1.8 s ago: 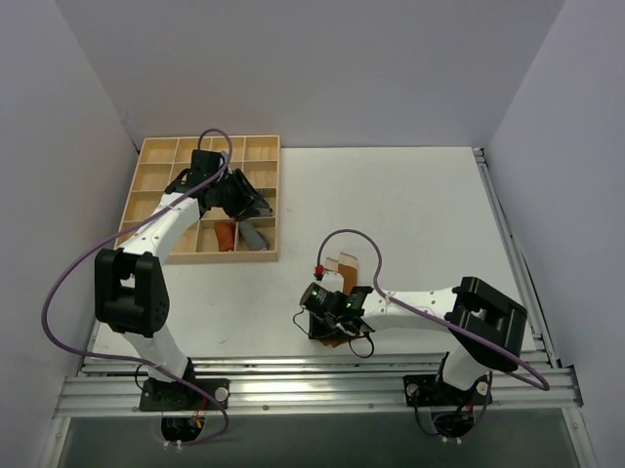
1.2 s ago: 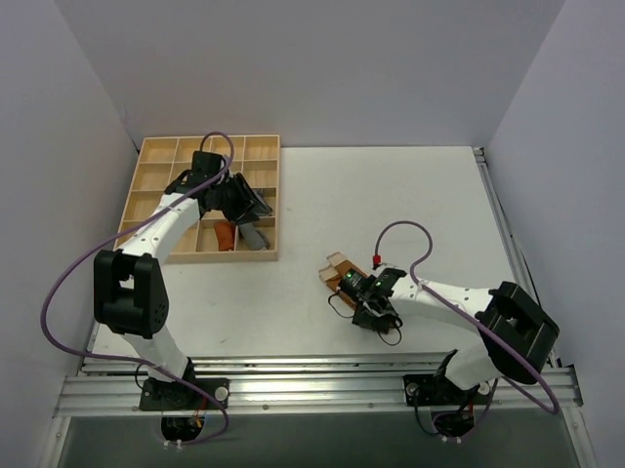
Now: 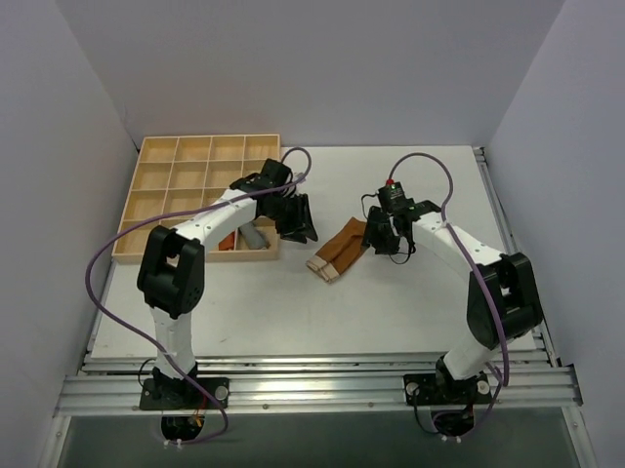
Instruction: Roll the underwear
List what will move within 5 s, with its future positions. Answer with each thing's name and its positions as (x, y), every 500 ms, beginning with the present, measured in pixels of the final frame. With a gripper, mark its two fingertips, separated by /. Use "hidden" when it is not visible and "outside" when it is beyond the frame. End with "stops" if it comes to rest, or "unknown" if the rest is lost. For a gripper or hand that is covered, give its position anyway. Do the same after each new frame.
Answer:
robot's left gripper: (307, 242)/(318, 239) (315, 260)/(325, 258) (321, 285)/(331, 283) (325, 260)/(337, 258) (322, 272)/(333, 272) (318, 271)/(330, 271) (319, 276)/(331, 278) (320, 277)/(332, 279) (334, 276)/(334, 276) (340, 280)/(340, 280) (339, 289)/(339, 289)
robot's right gripper: (363, 249)/(373, 252) (356, 247)/(364, 250) (355, 259)/(361, 260) (349, 269)/(356, 270) (341, 277)/(345, 278) (340, 279)/(343, 280) (339, 279)/(343, 281) (339, 279)/(343, 281) (339, 279)/(342, 281) (340, 280)/(343, 281) (345, 275)/(349, 277)

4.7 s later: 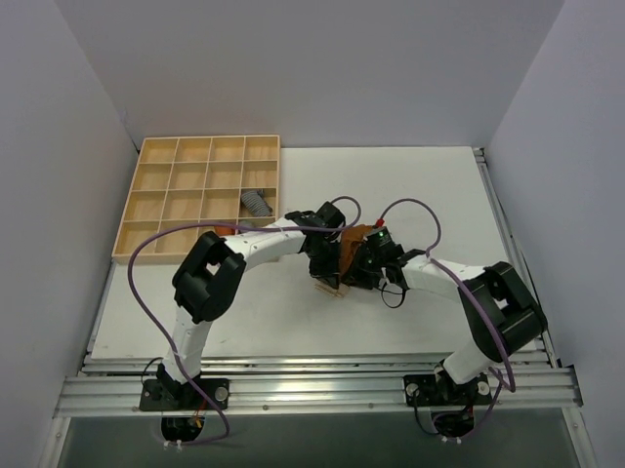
brown underwear with beige waistband: (346, 260) (346, 260) (346, 259) (346, 258) (348, 254) (353, 255) (357, 255) (358, 255) (356, 263) (349, 278) (344, 285)
robot's left gripper: (338, 287)/(338, 287) (339, 289)/(339, 289) (339, 288)/(339, 288) (338, 288)/(338, 288) (337, 274)/(337, 274) (347, 271)/(349, 270) (355, 282)/(368, 281) (325, 249)/(338, 245) (312, 272)/(326, 268) (330, 289)/(342, 286) (338, 306)/(345, 305)
robot's right gripper: (343, 280)/(346, 282) (350, 272)/(353, 274) (353, 237)/(356, 239) (353, 241)/(354, 241) (359, 232)/(359, 232) (366, 233)/(366, 233) (370, 232)/(378, 235) (361, 258)/(377, 265) (364, 281)/(366, 282) (348, 299)/(352, 301) (351, 281)/(353, 282)

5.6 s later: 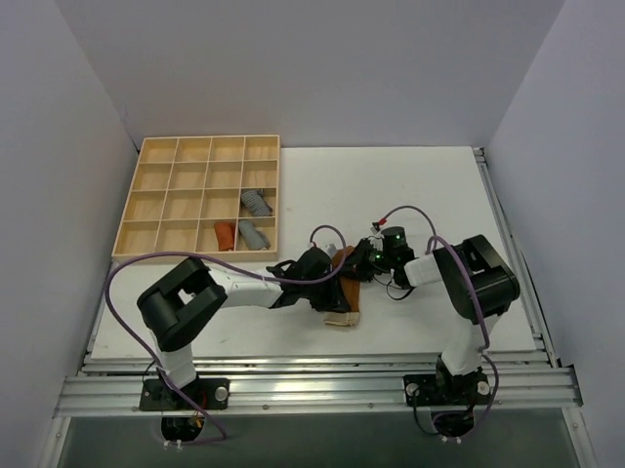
robot's left gripper: (343, 310)/(350, 309) (345, 307)/(356, 305) (333, 269)/(349, 266) (308, 313)/(325, 308) (315, 324)/(331, 316) (324, 325)/(336, 316) (326, 326)/(336, 319) (320, 327)/(330, 317) (322, 324)/(332, 314) (324, 319)/(332, 309) (321, 318)/(326, 312)
robot's right gripper: (333, 271)/(333, 271) (327, 254)/(328, 255) (337, 257)/(353, 263) (342, 307)/(363, 313) (351, 318)/(357, 320) (348, 321)/(350, 322) (346, 321)/(348, 322) (349, 321)/(350, 322) (345, 313)/(346, 314) stops

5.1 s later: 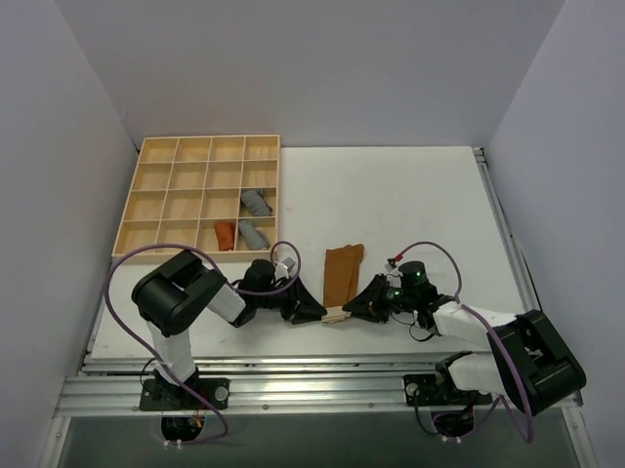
brown underwear with beige waistband: (341, 282) (340, 279) (339, 278) (338, 279) (333, 286) (331, 290) (330, 292) stops
robot's left gripper: (322, 318)/(326, 312) (319, 317)/(330, 302) (325, 309)/(330, 295) (323, 304)/(324, 302) (319, 314)/(320, 314) (312, 317)/(313, 316) (310, 318)/(310, 317) (307, 320)/(307, 319) (292, 321)/(301, 311) (279, 324)/(292, 311) (283, 305)/(295, 293)
robot's right gripper: (343, 310)/(344, 311) (340, 302)/(341, 303) (336, 300)/(337, 301) (336, 301)/(336, 302) (339, 291)/(351, 296) (311, 318)/(325, 308) (302, 332)/(310, 322) (305, 328)/(311, 321) (310, 324)/(311, 323) (305, 320)/(306, 319) (304, 317)/(305, 317)

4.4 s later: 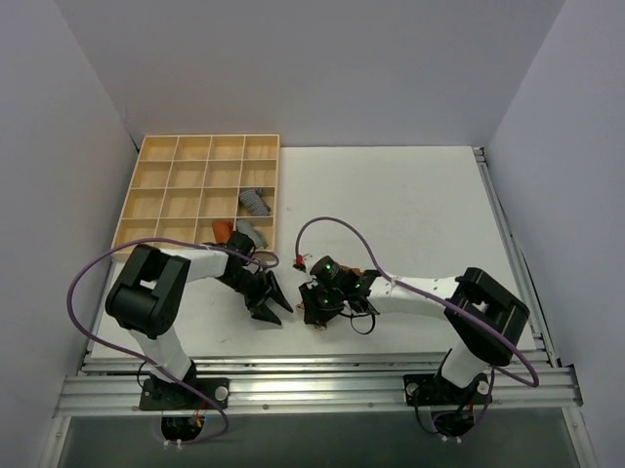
robot's left gripper: (281, 323)/(293, 311) (281, 308)/(293, 296) (285, 303)/(298, 293) (292, 307)/(305, 299) (294, 310)/(309, 300) (291, 303)/(306, 293) (287, 306)/(301, 294) (295, 303)/(306, 290) (306, 294)/(307, 294) (302, 294)/(303, 294) (292, 305)/(293, 304)
robot's right gripper: (306, 321)/(307, 320) (304, 319)/(305, 319) (308, 315)/(308, 315) (308, 314)/(309, 314) (308, 311)/(308, 311) (304, 305)/(305, 305) (304, 302)/(305, 303) (305, 302)/(305, 303) (306, 304)/(307, 305) (309, 302)/(310, 305) (311, 282)/(317, 286)

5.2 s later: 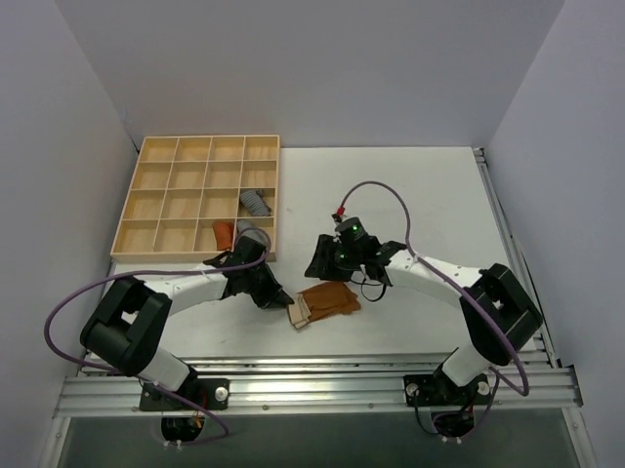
brown underwear with beige waistband: (324, 303) (319, 301) (315, 300) (315, 301) (316, 302) (322, 302) (324, 304) (330, 310) (331, 311) stops
robot's left gripper: (291, 303)/(291, 303) (290, 305)/(290, 304) (290, 305)/(291, 305) (290, 306)/(290, 306) (288, 307)/(290, 305) (272, 306)/(287, 292) (280, 305)/(297, 290) (290, 311)/(308, 299) (303, 311)/(318, 302) (295, 314)/(312, 305) (289, 316)/(308, 304)
robot's right gripper: (306, 276)/(316, 277) (291, 309)/(304, 305) (288, 315)/(301, 309) (284, 316)/(295, 309) (290, 313)/(292, 312) (296, 312)/(299, 312) (301, 314)/(303, 314) (309, 320)/(311, 320) (310, 321)/(311, 321) stops

